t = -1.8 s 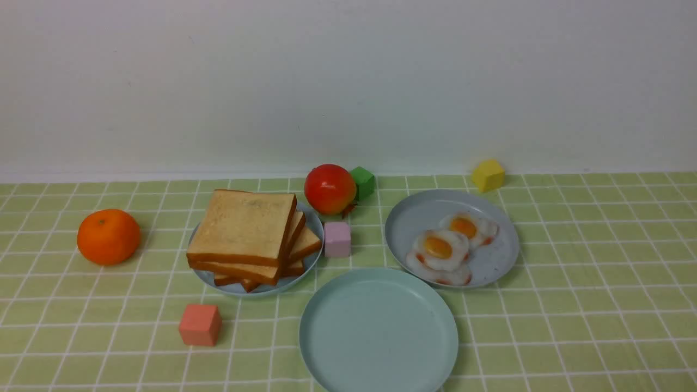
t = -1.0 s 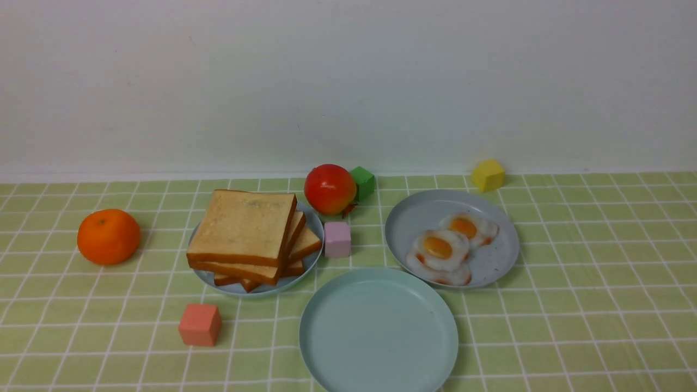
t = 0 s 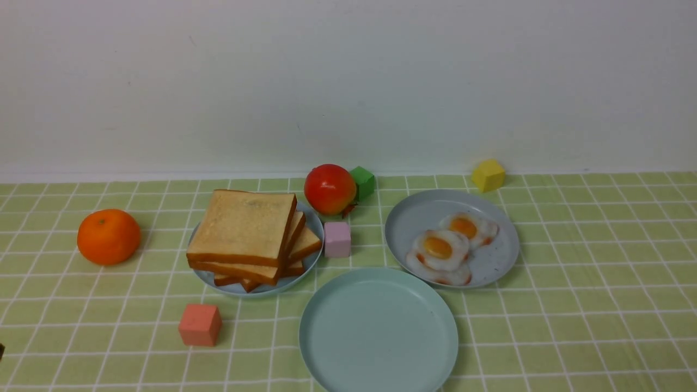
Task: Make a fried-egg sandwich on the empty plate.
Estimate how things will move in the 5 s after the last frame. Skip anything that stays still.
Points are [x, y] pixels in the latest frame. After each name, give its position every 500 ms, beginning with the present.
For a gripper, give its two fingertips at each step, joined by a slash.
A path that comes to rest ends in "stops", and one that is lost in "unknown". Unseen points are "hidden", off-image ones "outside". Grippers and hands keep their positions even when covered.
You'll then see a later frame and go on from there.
toast slice: [243, 230] [243, 230] [243, 230] [243, 230] [243, 230] [243, 230] [243, 230] [243, 230] [243, 230] [243, 230] [259, 227]
robot's left gripper: outside outside outside outside outside outside/[3, 371] outside outside [67, 278]/[94, 262] [175, 206]/[192, 196] [197, 226]/[216, 219]
robot's right gripper: outside outside outside outside outside outside outside outside outside [669, 300]/[692, 295] [666, 289]/[688, 284]

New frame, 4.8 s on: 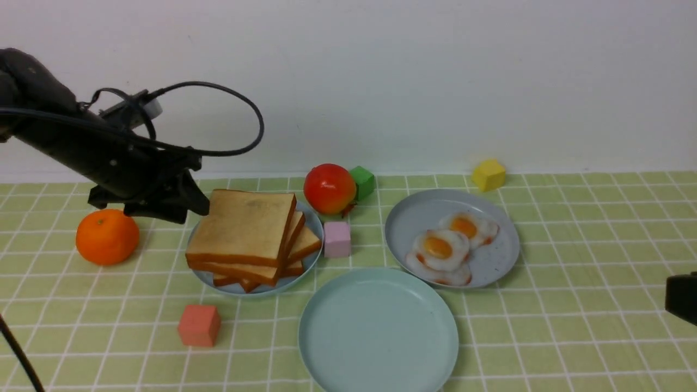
toast slice: [243, 230] [284, 223] [325, 216] [366, 274] [378, 325] [376, 332] stops
fried egg: [440, 249] [440, 249] [440, 249] [440, 249] [440, 249] [439, 249] [439, 248] [438, 247] [432, 229] [367, 329] [368, 330]
robot's left gripper: [187, 215]/[207, 208] [203, 228]/[217, 223] [222, 191]/[223, 190] [341, 294]/[343, 294] [328, 317]/[352, 308] [320, 233]/[358, 239] [327, 274]/[327, 274] [326, 274]/[326, 274] [247, 268]/[247, 269] [173, 356]/[173, 356] [184, 312]/[185, 312]
robot's right gripper: [668, 295]/[691, 289] [665, 289]/[687, 284] [666, 278]/[688, 274] [679, 231]/outside [548, 205]/[591, 217] [469, 227]/[503, 252] [460, 222]/[482, 252] [458, 242]/[466, 252] [457, 224]/[460, 227] [393, 312]/[397, 313] [374, 251]/[414, 249]

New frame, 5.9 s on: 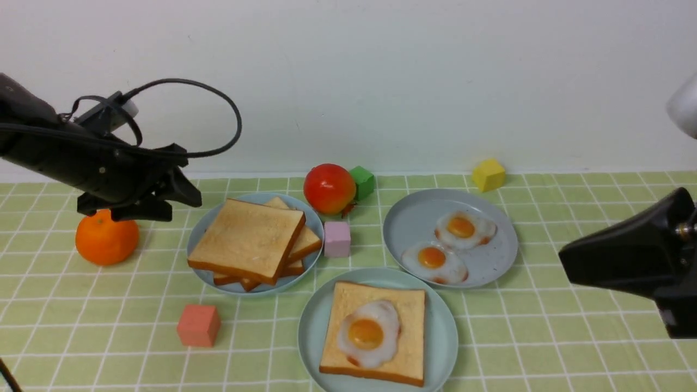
toast slice: [248, 241] [249, 230] [249, 219] [347, 289] [381, 316] [375, 316] stops
robot's left gripper: [173, 212]/[199, 199] [204, 251]/[215, 246] [207, 223]/[207, 223] [329, 312]/[329, 311] [324, 335]/[340, 329] [308, 318]/[348, 307] [205, 332]/[229, 329] outside outside outside outside
robot's right gripper: [568, 263]/[568, 263] [573, 258]/[574, 257] [578, 258]/[581, 255] [573, 252]/[577, 249] [580, 250]/[586, 246] outside outside outside outside outside outside

